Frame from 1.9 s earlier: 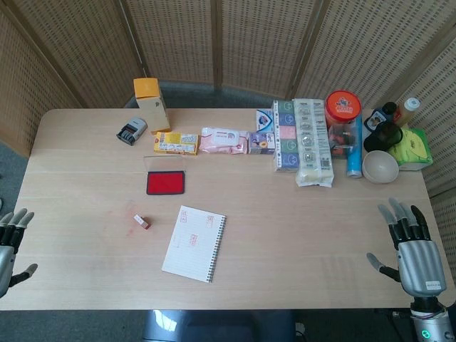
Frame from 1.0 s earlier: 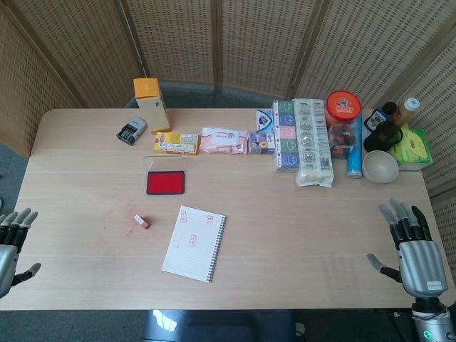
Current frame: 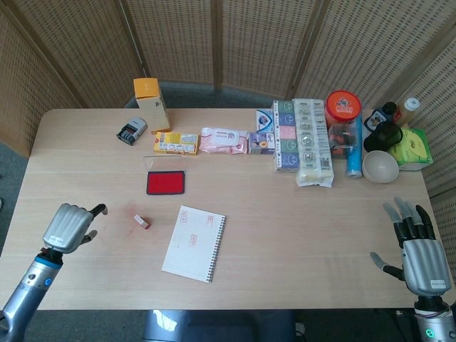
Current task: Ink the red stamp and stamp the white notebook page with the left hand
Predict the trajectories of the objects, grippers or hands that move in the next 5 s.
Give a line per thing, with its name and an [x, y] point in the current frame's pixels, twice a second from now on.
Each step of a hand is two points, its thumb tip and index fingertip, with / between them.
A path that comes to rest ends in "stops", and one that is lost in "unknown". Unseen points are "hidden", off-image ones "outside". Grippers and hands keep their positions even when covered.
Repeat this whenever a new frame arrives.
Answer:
small red and white stamp: [142, 222] [142, 222] [142, 222] [142, 222] [143, 221] [144, 221] [144, 218] [143, 201] [145, 184] [151, 179] [156, 180]
left robot hand: [96, 232]/[105, 213] [120, 221]/[130, 209] [128, 220]/[135, 213] [134, 220]/[141, 213] [138, 220]/[146, 213] [139, 221]/[146, 214] [139, 219]/[145, 212] [138, 203]/[144, 196] [141, 185]/[146, 178] [147, 179]/[153, 173] [152, 180]/[159, 175]

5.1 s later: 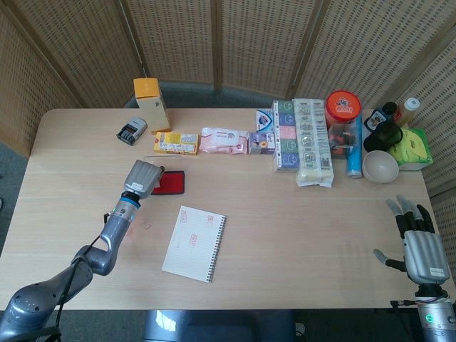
small red and white stamp: [156, 181] [160, 177] [169, 202] [179, 237] [193, 253] [201, 261] [202, 263] [201, 260] [191, 244] [157, 221] [134, 214]
left robot hand: [152, 181]/[160, 175] [155, 177]/[162, 171] [164, 202]/[171, 197] [175, 237]/[184, 233] [189, 254]/[198, 251] [197, 262]/[207, 259] [199, 264]/[209, 261] [198, 261]/[208, 258] [187, 245]/[197, 242] [152, 222]/[162, 217] [130, 216]/[138, 209]
right robot hand: [374, 250]/[387, 199] [372, 251]/[385, 201] [373, 252]/[385, 201] [375, 252]/[388, 201] [375, 252]/[388, 201] [375, 252]/[389, 202] [375, 253]/[388, 202] [374, 253]/[386, 203] [372, 255]/[384, 203] [370, 255]/[382, 205] [368, 256]/[377, 206]

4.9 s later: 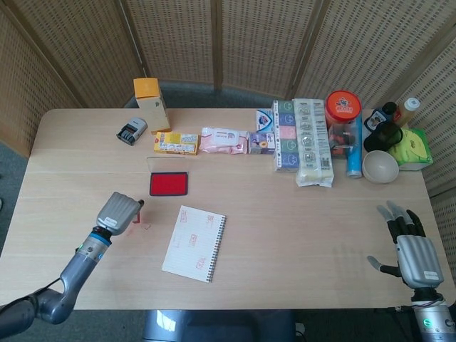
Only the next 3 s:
left robot hand: [129, 216]/[138, 209] [132, 215]/[140, 209] [133, 214]/[141, 208] [132, 214]/[142, 206] [132, 214]/[142, 203] [121, 215]/[134, 192] [101, 219]/[118, 174]

